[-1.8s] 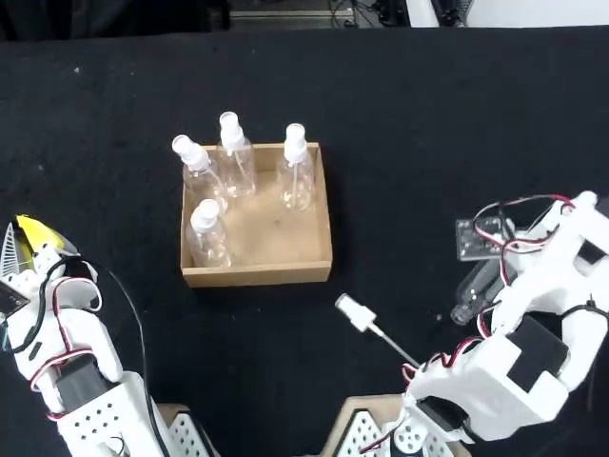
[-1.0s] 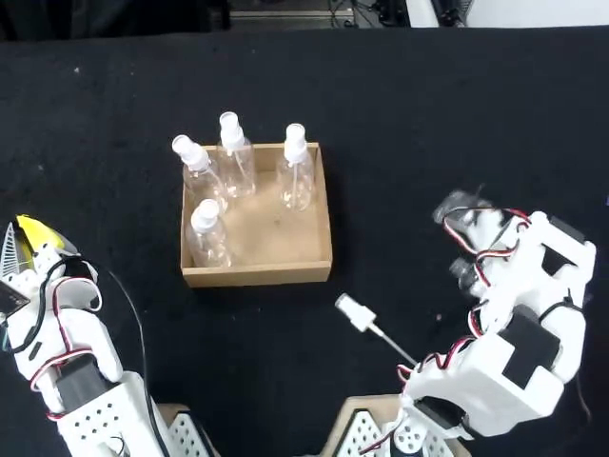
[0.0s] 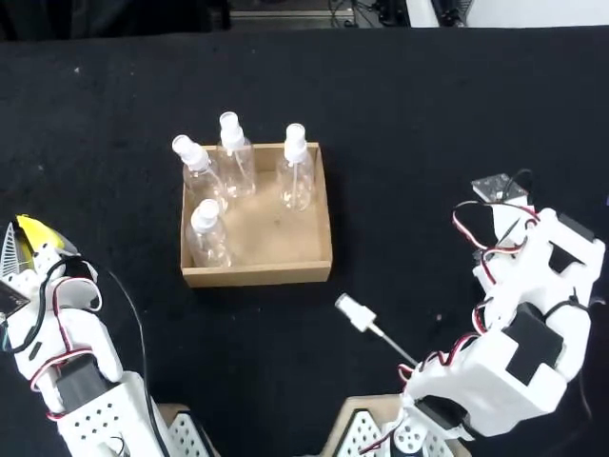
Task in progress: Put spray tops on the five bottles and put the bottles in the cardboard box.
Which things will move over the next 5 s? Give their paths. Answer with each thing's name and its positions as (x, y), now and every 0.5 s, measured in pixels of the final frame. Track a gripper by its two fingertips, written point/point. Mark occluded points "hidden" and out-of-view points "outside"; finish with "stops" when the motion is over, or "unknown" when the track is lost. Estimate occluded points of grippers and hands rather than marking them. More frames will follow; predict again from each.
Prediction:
white spray top with tube: (369, 325) (369, 325) (369, 325) (369, 325) (369, 325) (369, 325) (369, 325) (369, 325) (370, 325) (367, 327) (348, 334)
left gripper: (10, 223)/(18, 216) (7, 213)/(16, 207) (94, 163)/(152, 165) (215, 234)/(257, 249) (335, 305)/(363, 333) (339, 309)/(373, 322) (343, 313)/(384, 311) (346, 317)/(390, 304) (347, 320)/(381, 310) (348, 320)/(378, 308) (340, 320)/(364, 315)
right gripper: (497, 292)/(521, 268) (514, 307)/(539, 282) (520, 312)/(546, 289) (522, 312)/(550, 291) stops

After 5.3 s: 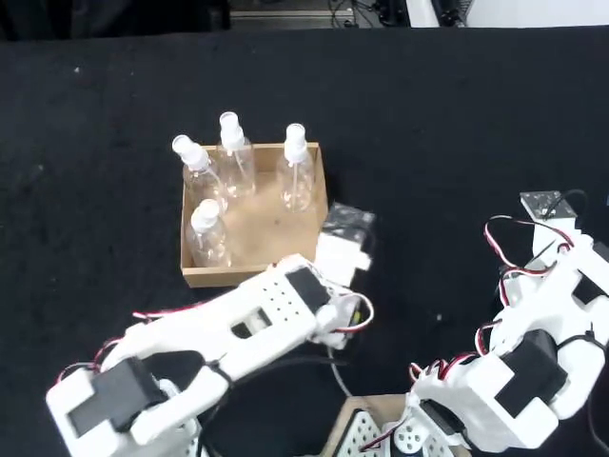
clear plastic bottle: hidden hidden hidden hidden hidden hidden (532, 265) (476, 221) (405, 192) (361, 199) (343, 202)
white spray top with tube: (336, 338) (304, 359) (279, 376) (278, 372) (262, 369) hidden hidden (262, 237) (233, 134) (253, 76) (291, 60)
left gripper: (335, 320)/(356, 320) (310, 335)/(328, 347) (296, 352)/(316, 368) (301, 342)/(324, 361) (283, 341)/(301, 357) (280, 329)/(299, 349) (272, 288)/(297, 311) (260, 204)/(294, 232) (219, 97)/(264, 112) (223, 33)/(275, 39) (263, 18)/(318, 28)
right gripper: (524, 312)/(554, 293) (524, 312)/(554, 293) (524, 312)/(554, 293) (524, 312)/(554, 293) (525, 312)/(555, 293) (527, 305)/(559, 288) (514, 274)/(556, 263) (450, 217)/(505, 216) (373, 184)/(436, 181) (324, 188)/(383, 176) (304, 190)/(363, 174)

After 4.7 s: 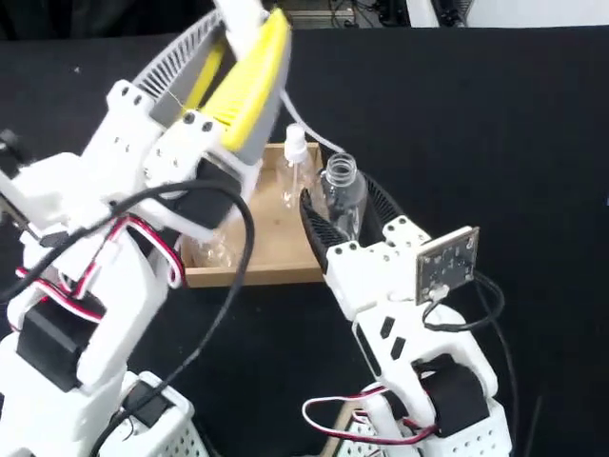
clear plastic bottle: (343, 202) (343, 203) (343, 203) (340, 202) (326, 197) (305, 194) (290, 208) (287, 215) (285, 220) (290, 218) (292, 216)
white spray top with tube: (262, 52) (310, 65) (344, 97) (346, 155) (330, 154) (310, 153) (292, 167) (287, 177) (284, 184) (291, 182) (295, 181)
left gripper: (225, 8)/(279, 10) (289, 25)/(344, 40) (337, 65)/(376, 82) (269, 95)/(330, 118) (122, 102)/(183, 104) (55, 158)/(105, 141) (50, 208)/(88, 185) stops
right gripper: (304, 189)/(363, 174) (304, 190)/(363, 174) (304, 190)/(363, 174) (302, 189)/(360, 173) (291, 181)/(347, 166) (276, 178)/(326, 163) (262, 190)/(306, 174) (260, 200)/(302, 185) (259, 208)/(299, 193) (263, 204)/(303, 187) (266, 204)/(306, 186)

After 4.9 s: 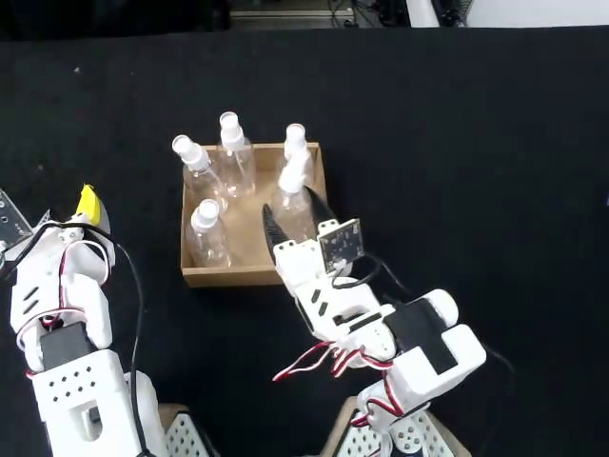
clear plastic bottle: (292, 216) (294, 215) (294, 214) (295, 214) (299, 221) (299, 228) stops
white spray top with tube: (294, 181) (296, 179) (297, 179) (298, 179) (307, 193) (307, 204) (302, 201) stops
right gripper: (265, 204)/(305, 187) (267, 203)/(308, 185) (267, 203)/(309, 185) (267, 203)/(309, 185) (268, 202)/(321, 184) (268, 203)/(321, 185) (267, 206)/(320, 188) (266, 206)/(319, 189) (263, 192)/(319, 175) (264, 178)/(316, 156) (275, 168)/(324, 142)

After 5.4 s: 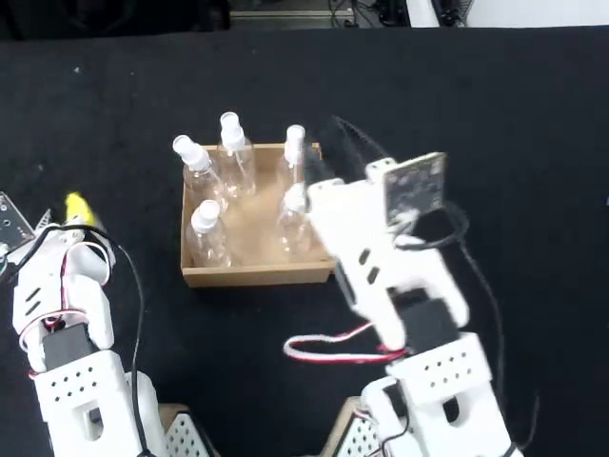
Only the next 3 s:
left gripper: (50, 209)/(72, 194) (44, 216)/(55, 210) (77, 260)/(87, 257) (105, 289)/(114, 288) (128, 307)/(137, 307) (135, 308)/(144, 308) (138, 308)/(147, 308)
right gripper: (306, 141)/(336, 117) (415, 185)/(433, 183) (405, 236)/(418, 234) (402, 272)/(412, 271) (403, 297)/(413, 297) (400, 298)/(409, 298) (398, 298)/(407, 298)

